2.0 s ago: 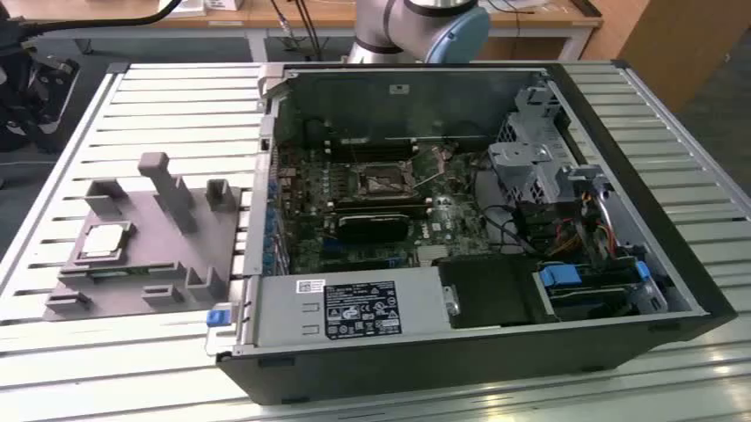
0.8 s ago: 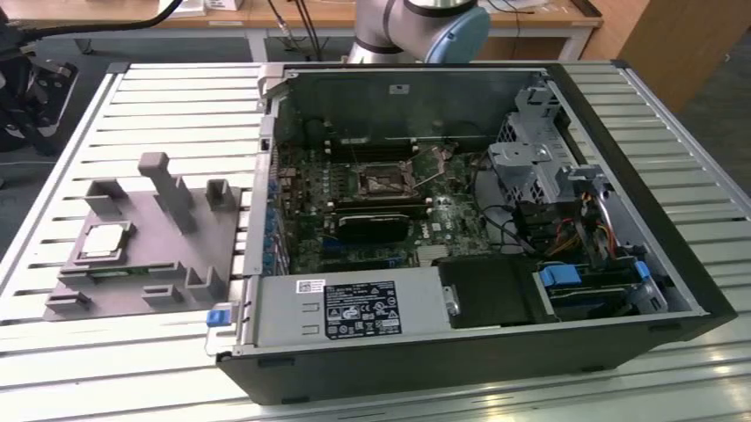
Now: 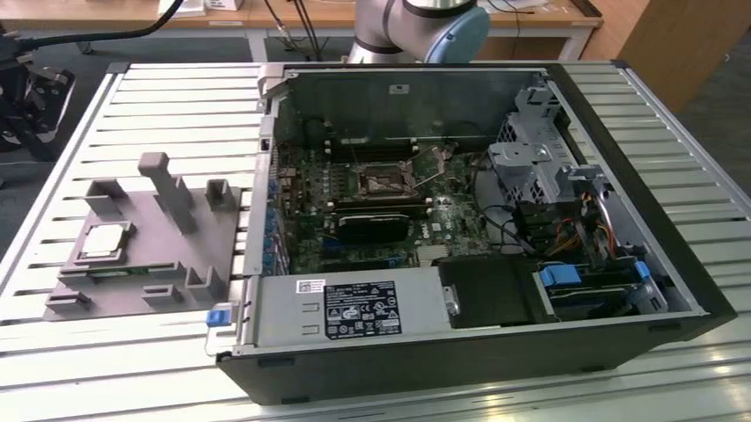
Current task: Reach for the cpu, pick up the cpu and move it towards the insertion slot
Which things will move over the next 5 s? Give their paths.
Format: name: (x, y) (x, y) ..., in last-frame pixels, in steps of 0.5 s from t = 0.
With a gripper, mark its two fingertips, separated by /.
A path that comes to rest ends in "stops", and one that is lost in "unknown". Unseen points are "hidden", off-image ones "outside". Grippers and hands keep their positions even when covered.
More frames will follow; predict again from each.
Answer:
gripper: (63, 156)/(62, 156) (73, 161)/(53, 162) (84, 166)/(44, 169) (92, 170)/(38, 173) (95, 176)/(41, 179) (97, 182)/(44, 184) (99, 187)/(47, 190) (102, 192)/(51, 195) (104, 197)/(54, 200) (106, 202)/(56, 205) (104, 206)/(54, 209)

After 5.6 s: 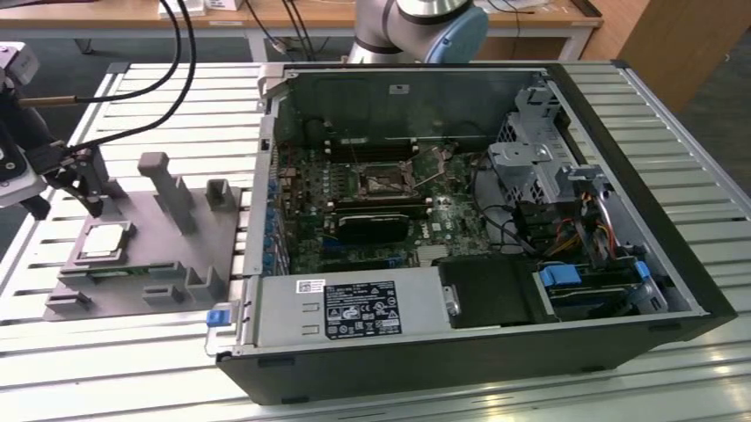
gripper: (105, 210)/(57, 213) (108, 213)/(60, 216) (111, 215)/(64, 218) (114, 218)/(68, 221) (117, 221)/(71, 224) (122, 223)/(71, 226) (125, 227)/(75, 229) (127, 230)/(78, 232) (130, 234)/(81, 236) stops

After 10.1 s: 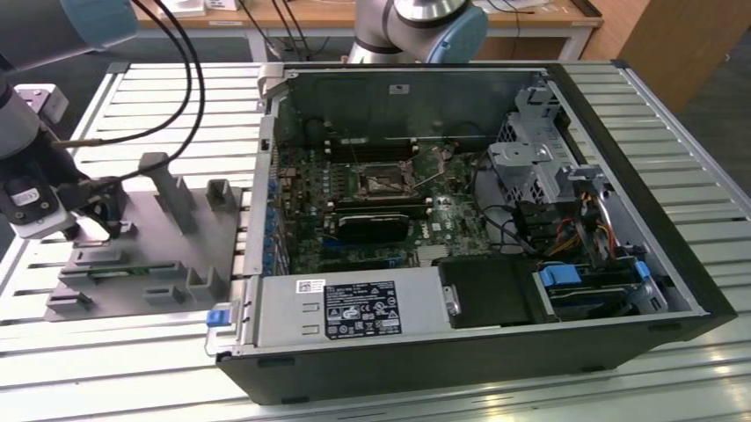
square silver CPU: (93, 229) (92, 228) (90, 227) (89, 226) (88, 225) (86, 223) (84, 221) (83, 218) (80, 216) (76, 213) (74, 211)
gripper: (123, 232)/(87, 234) (122, 231)/(86, 233) (121, 230)/(86, 232) (121, 229)/(84, 231) (119, 227)/(83, 229) (118, 225)/(81, 227) (116, 224)/(79, 225) (115, 222)/(78, 223) (113, 219)/(75, 221) (110, 216)/(72, 218) (108, 213)/(69, 215)

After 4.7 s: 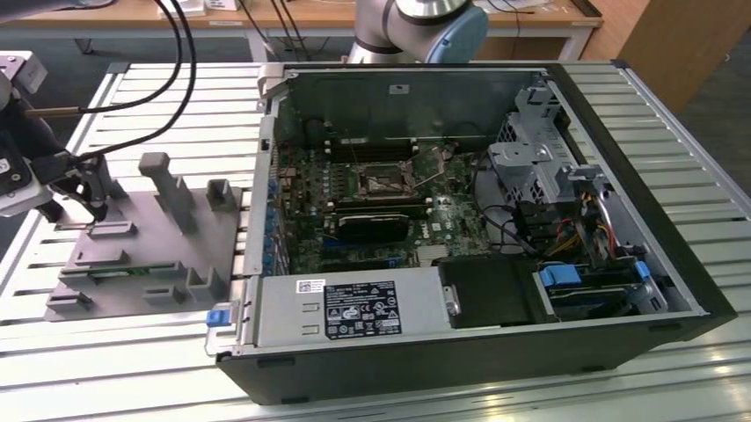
square silver CPU: (75, 212) (73, 210) (71, 208) (69, 206) (66, 203) (63, 200) (60, 197) (57, 194) (54, 191) (50, 187) (44, 181)
gripper: (109, 215)/(71, 216) (107, 212)/(68, 214) (106, 211)/(67, 212) (104, 209)/(65, 210) (102, 206)/(62, 207) (99, 202)/(59, 203) (96, 198)/(55, 200) (93, 195)/(52, 197) (89, 191)/(48, 192) (87, 187)/(45, 189) (82, 182)/(40, 183)

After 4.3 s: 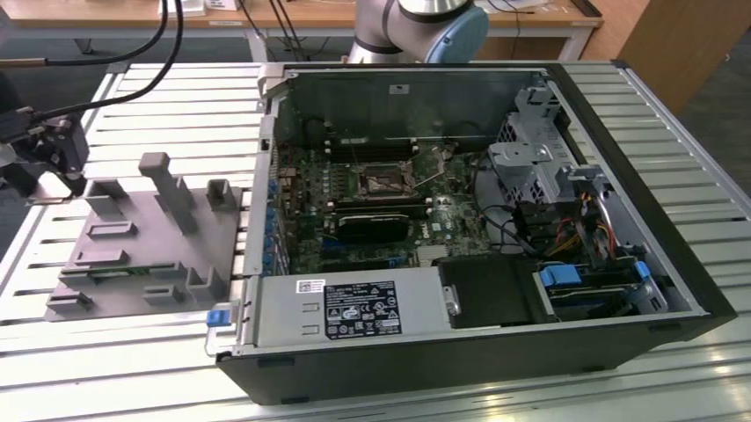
square silver CPU: (52, 189) (46, 183) (41, 178) (36, 173) (30, 167) (24, 159) (17, 150) (15, 143) (17, 137) (19, 131) (20, 124)
gripper: (88, 189)/(46, 191) (84, 184)/(42, 185) (80, 179)/(37, 181) (76, 175)/(33, 176) (73, 170)/(28, 172) (68, 164)/(23, 166) (60, 155)/(14, 156) (50, 143)/(2, 144) (37, 127)/outside (42, 125)/outside (59, 125)/(9, 125)

